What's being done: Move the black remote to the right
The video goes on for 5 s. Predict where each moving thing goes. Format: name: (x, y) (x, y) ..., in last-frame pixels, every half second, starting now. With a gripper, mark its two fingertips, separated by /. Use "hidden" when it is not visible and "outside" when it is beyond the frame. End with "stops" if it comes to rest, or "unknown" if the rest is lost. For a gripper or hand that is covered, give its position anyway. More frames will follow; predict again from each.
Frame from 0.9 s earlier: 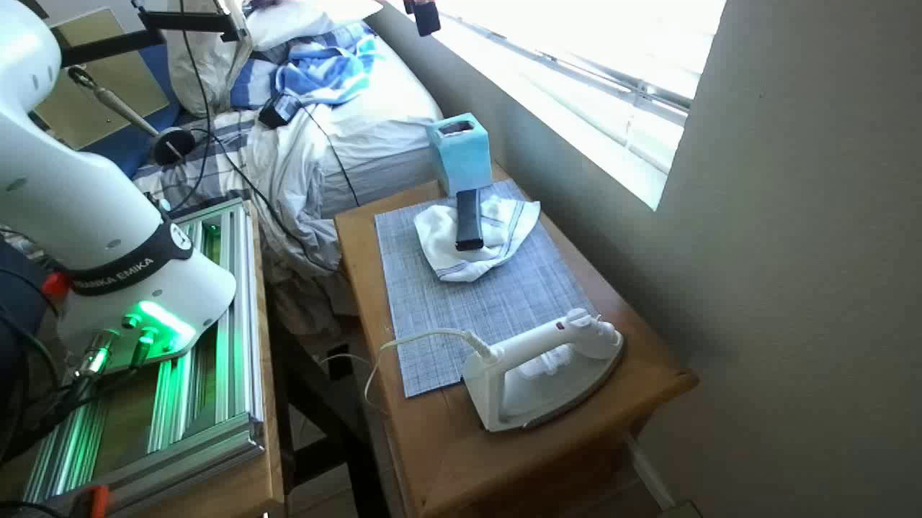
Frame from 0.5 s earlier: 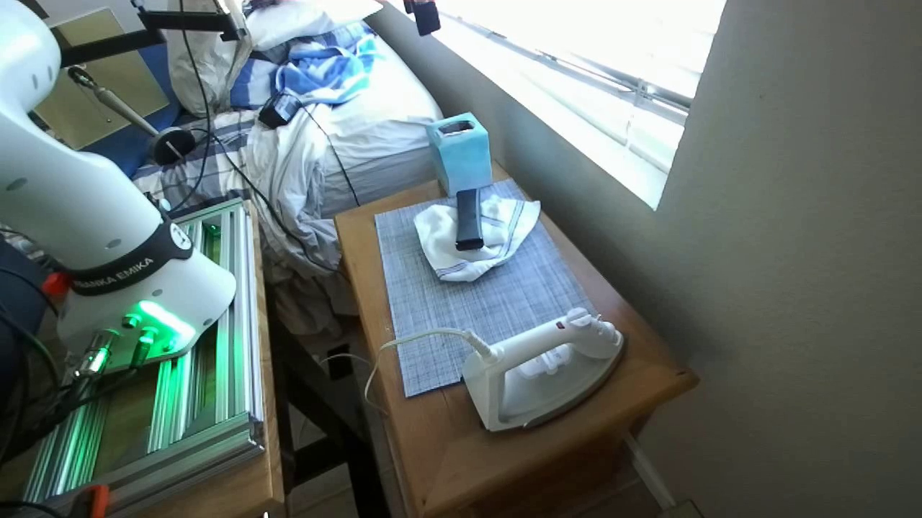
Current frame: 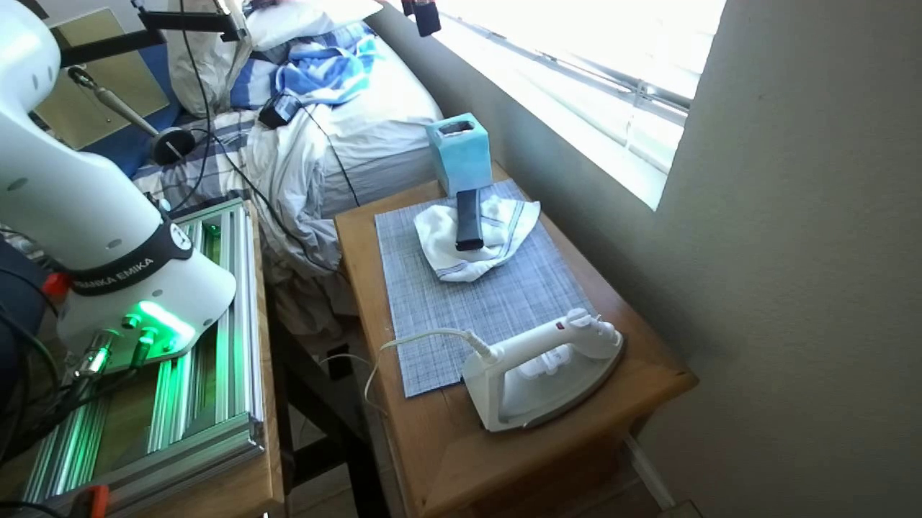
gripper: (432, 31)/(417, 14) (426, 87)/(394, 80) (459, 129)/(416, 137) (459, 145)/(414, 152) (444, 207)/(398, 206) (466, 211)/(420, 210) (484, 206)/(436, 207) (493, 222)/(446, 225) (487, 232)/(442, 236) (487, 240)/(450, 243) (489, 244)/(462, 246)

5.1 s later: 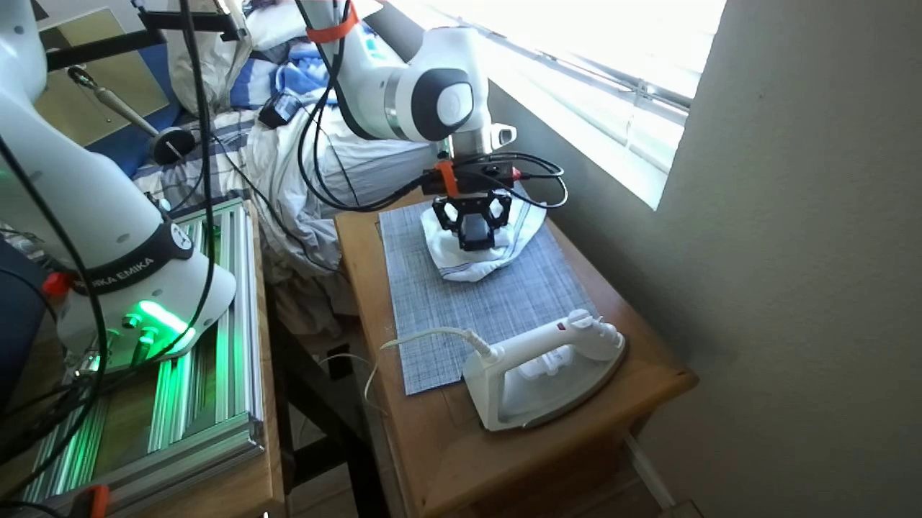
black remote: (475, 219) (488, 204) (486, 196) (470, 216) (454, 236) (442, 256) (482, 266) (511, 274) (514, 284) (503, 293) (507, 305)
gripper: (491, 244)/(464, 246) (509, 230)/(478, 234) (519, 228)/(480, 238) (485, 219)/(445, 230) (446, 272)/(411, 269) (433, 307)/(407, 291) (449, 300)/(432, 277) (479, 305)/(466, 277) (471, 321)/(462, 293) (464, 320)/(455, 294) (465, 330)/(459, 305)

